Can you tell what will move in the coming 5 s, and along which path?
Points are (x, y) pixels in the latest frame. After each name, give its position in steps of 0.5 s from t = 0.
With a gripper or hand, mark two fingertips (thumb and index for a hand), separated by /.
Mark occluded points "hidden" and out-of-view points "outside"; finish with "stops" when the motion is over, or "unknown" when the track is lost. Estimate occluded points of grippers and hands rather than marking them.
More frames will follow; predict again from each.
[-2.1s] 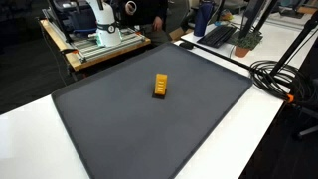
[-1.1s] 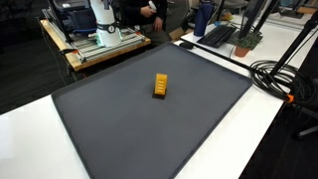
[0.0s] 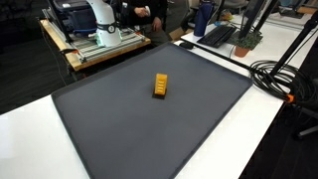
human hand on the left: (145, 9)/(149, 14) (150, 16)/(153, 21) (151, 17)/(154, 21) (137, 8)/(141, 13) (138, 14)/(141, 18) (140, 16)/(143, 20) (141, 20)/(144, 25) (140, 21)/(143, 26) (139, 20)/(142, 25) (137, 15)/(141, 20) (135, 11)/(138, 16)
gripper: (124, 13)/(126, 15) (149, 29)/(141, 27) (168, 44)/(154, 40) (171, 50)/(156, 46) (169, 64)/(152, 59) (169, 68)/(152, 64) (172, 74)/(154, 70) (171, 79)/(154, 75) (168, 82)/(156, 79) (166, 83)/(156, 80) (170, 77)/(159, 74)

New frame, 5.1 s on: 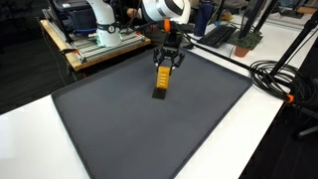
yellow ridged plastic block: (163, 78) (162, 75) (162, 75) (162, 75) (162, 75) (162, 76) (160, 80) (159, 82) (160, 84) (160, 85) (160, 88)
gripper: (170, 75)/(159, 73) (169, 72)/(157, 70) (169, 72)/(157, 70) (169, 72)/(157, 70) (169, 72)/(157, 70) (169, 72)/(157, 70) (166, 77)/(156, 75) (165, 81)/(154, 78) (165, 82)/(155, 79) (166, 84)/(155, 81) (169, 83)/(151, 78)

